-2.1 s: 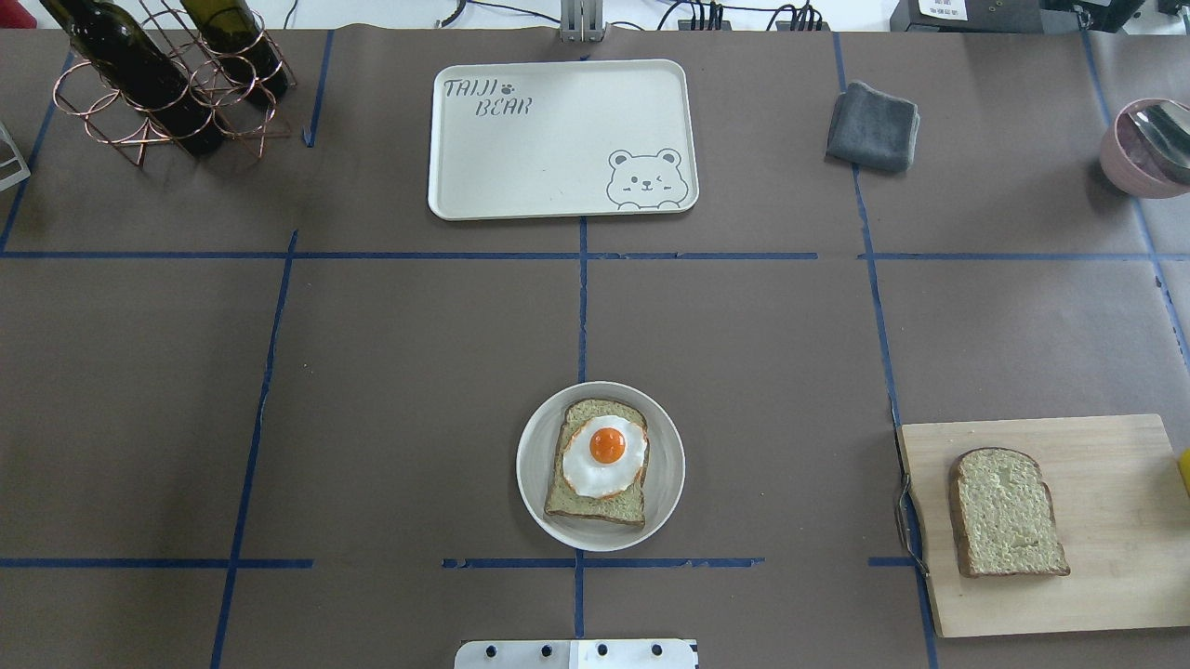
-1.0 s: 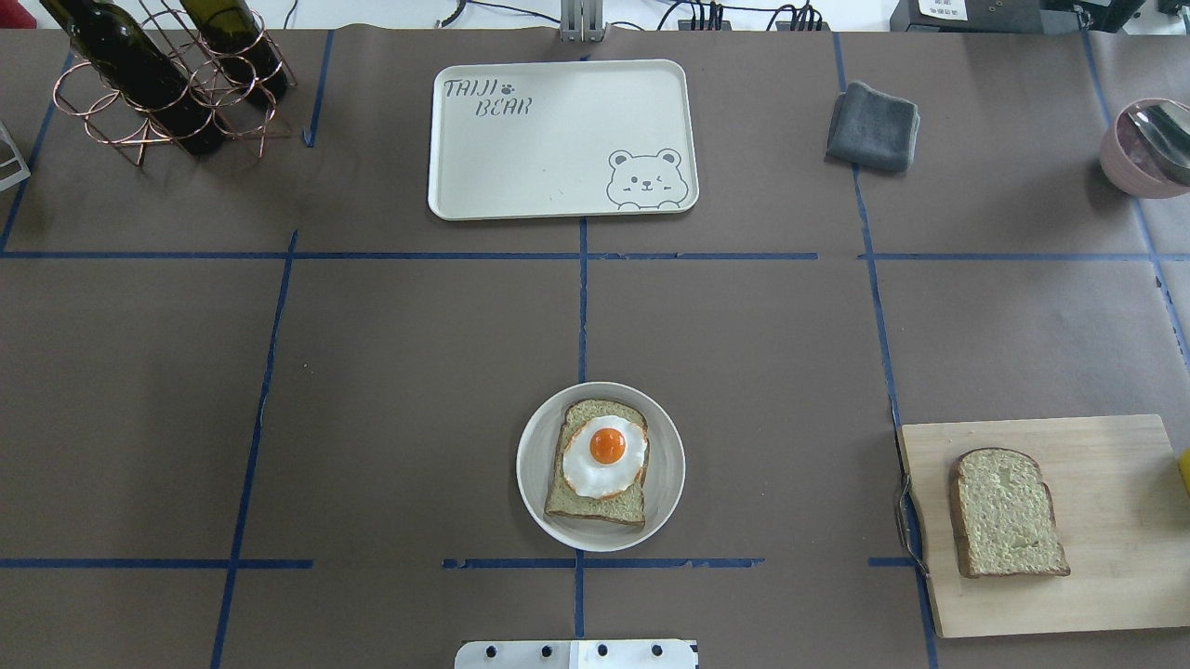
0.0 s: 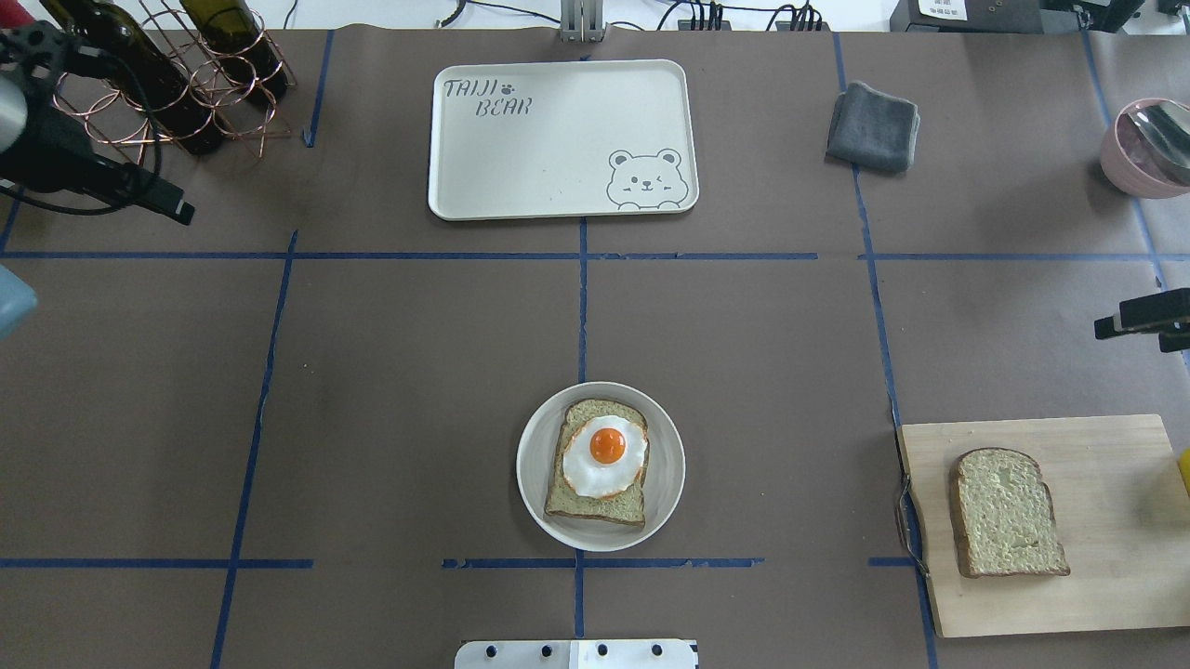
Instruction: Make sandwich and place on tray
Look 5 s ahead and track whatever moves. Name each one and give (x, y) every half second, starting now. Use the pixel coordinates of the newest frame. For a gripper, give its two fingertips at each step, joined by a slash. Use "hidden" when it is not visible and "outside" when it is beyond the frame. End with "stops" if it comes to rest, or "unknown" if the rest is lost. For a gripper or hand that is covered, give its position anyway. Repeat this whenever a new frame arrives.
robot's left gripper: (118, 198)/(184, 216) (237, 256)/(304, 263) (274, 268)/(341, 272) stops
robot's right gripper: (1096, 331)/(1157, 343) (1027, 421)/(1094, 434) (1012, 478)/(1080, 488) (1007, 494)/(1074, 502) (1011, 498)/(1055, 503) (1024, 502)/(1052, 506) (1032, 505)/(1056, 508) (1033, 507)/(1057, 510) (1033, 507)/(1057, 509) (1044, 511)/(1068, 514) (1050, 512)/(1058, 513)

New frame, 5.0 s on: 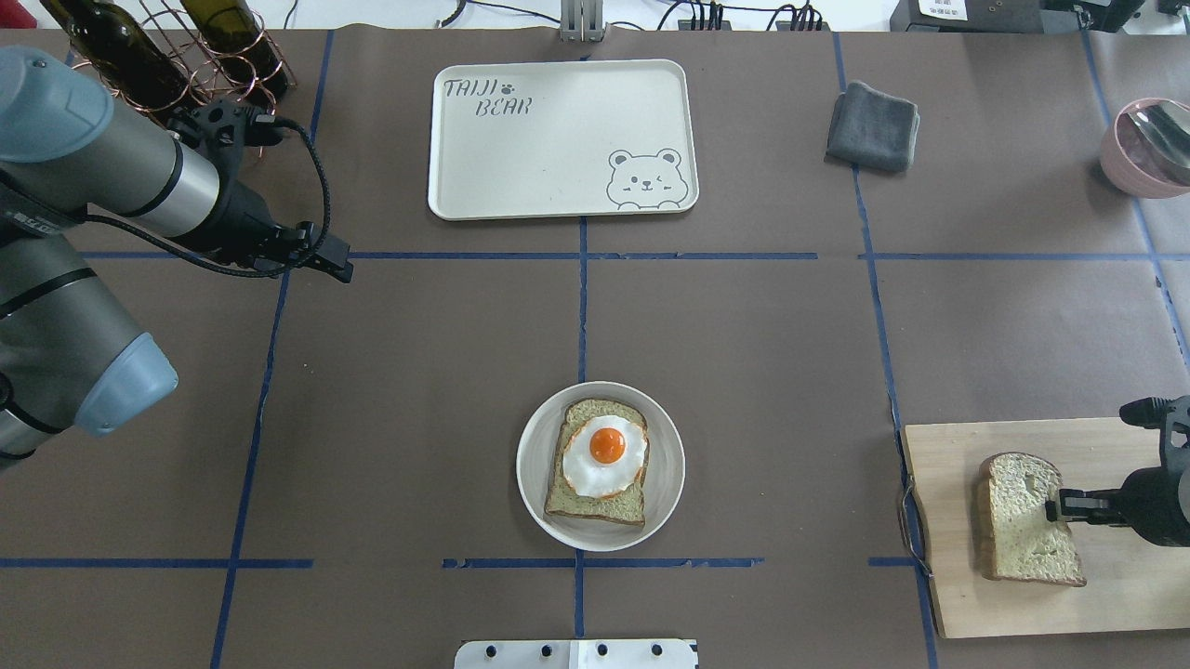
plain bread slice: (1030, 520) (1009, 518) (992, 497) (939, 443) (820, 412) (659, 418) (596, 447) stops
robot's left gripper: (280, 271)/(347, 276) (281, 271)/(347, 275) (283, 269)/(349, 274) (297, 262)/(361, 266) (322, 272)/(390, 271) (338, 287)/(406, 285) (342, 291)/(410, 287) (342, 291)/(411, 288) (347, 295)/(415, 292) (399, 351)/(465, 348) (464, 428)/(513, 426)
robot's right gripper: (1050, 512)/(1058, 513) (1039, 506)/(1047, 507) (1032, 488)/(1036, 488) (996, 431)/(1000, 432) (869, 362)/(872, 363) (697, 384)/(701, 385) (633, 443)/(637, 444) (639, 444)/(643, 445) (643, 434)/(649, 436) (634, 392)/(679, 407) (664, 318)/(728, 349)

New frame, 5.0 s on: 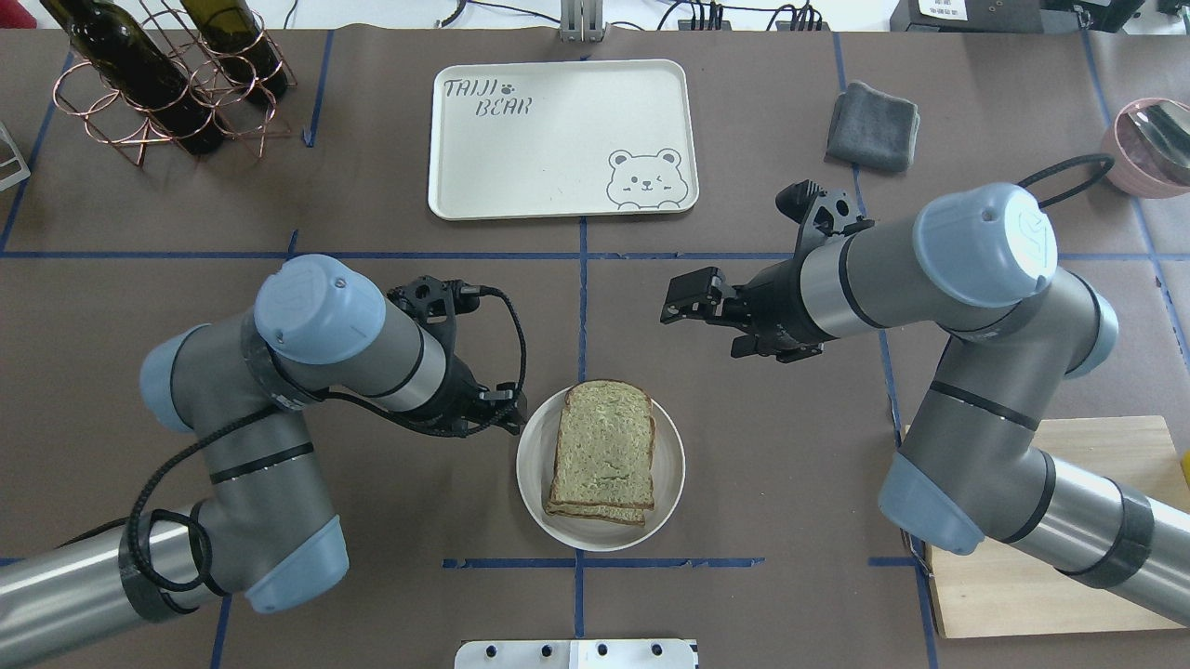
plain bread slice: (604, 446) (604, 446) (604, 446) (604, 446) (606, 433) (597, 360) (586, 257) (578, 164) (548, 103) (540, 97) (552, 108)
round white plate: (601, 466) (601, 466) (601, 466) (601, 466) (601, 453) (590, 381) (579, 279) (572, 187) (550, 128) (543, 123) (552, 132)
bread slice with egg topping: (599, 463) (599, 463) (599, 463) (599, 463) (600, 450) (589, 378) (579, 277) (575, 186) (553, 129) (546, 123) (554, 134)
robot's left gripper: (463, 428)/(513, 425) (495, 462)/(539, 460) (509, 465)/(534, 464) (516, 468)/(527, 468) (524, 465)/(527, 465) (504, 392)/(507, 392) (509, 308)/(511, 306) (512, 220)/(514, 218) (510, 181)/(512, 178) (508, 174)/(509, 172) (504, 193)/(517, 170)
robot's right gripper: (664, 318)/(728, 349) (684, 282)/(747, 316) (691, 272)/(754, 308) (703, 258)/(766, 297) (723, 243)/(785, 283) (792, 218)/(858, 244) (876, 217)/(950, 215) (974, 219)/(1049, 202) (1018, 224)/(1092, 208) (1036, 219)/(1110, 205) (1040, 216)/(1114, 202)

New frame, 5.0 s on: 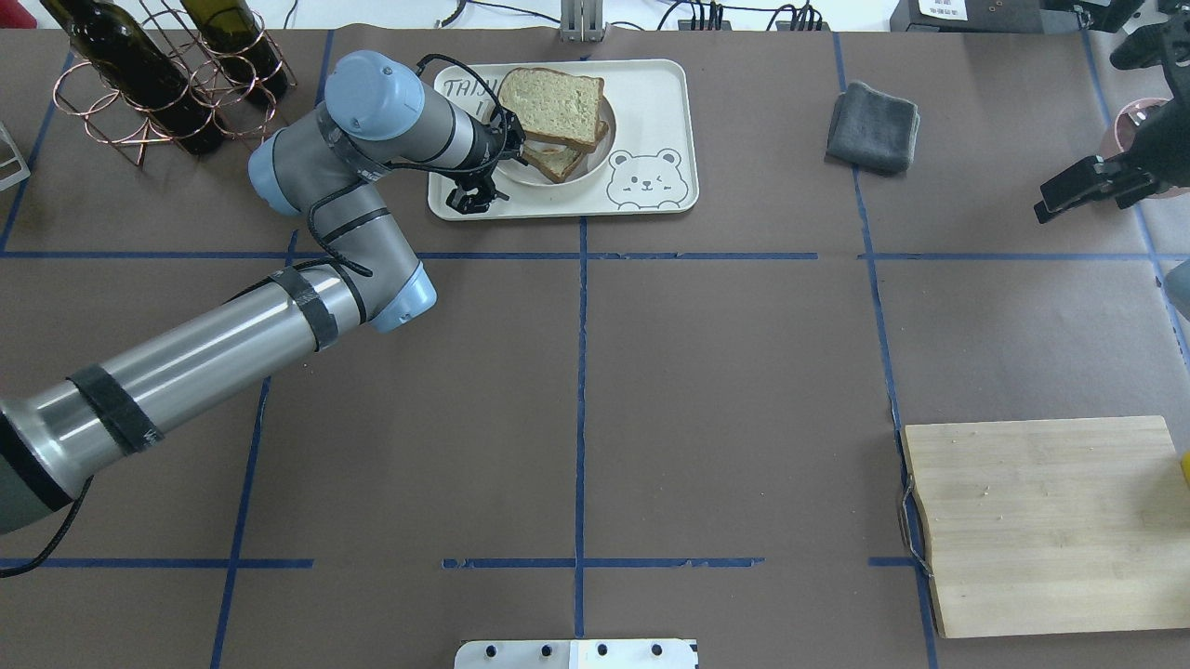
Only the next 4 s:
robot's left gripper: (505, 192)/(517, 170) (420, 202)/(461, 152) (278, 166)/(341, 129) (77, 149)/(157, 144) outside outside outside outside outside
robot's right gripper: (1040, 216)/(1114, 202) (1045, 219)/(1120, 206) (1093, 228)/(1170, 216) outside outside outside outside outside outside

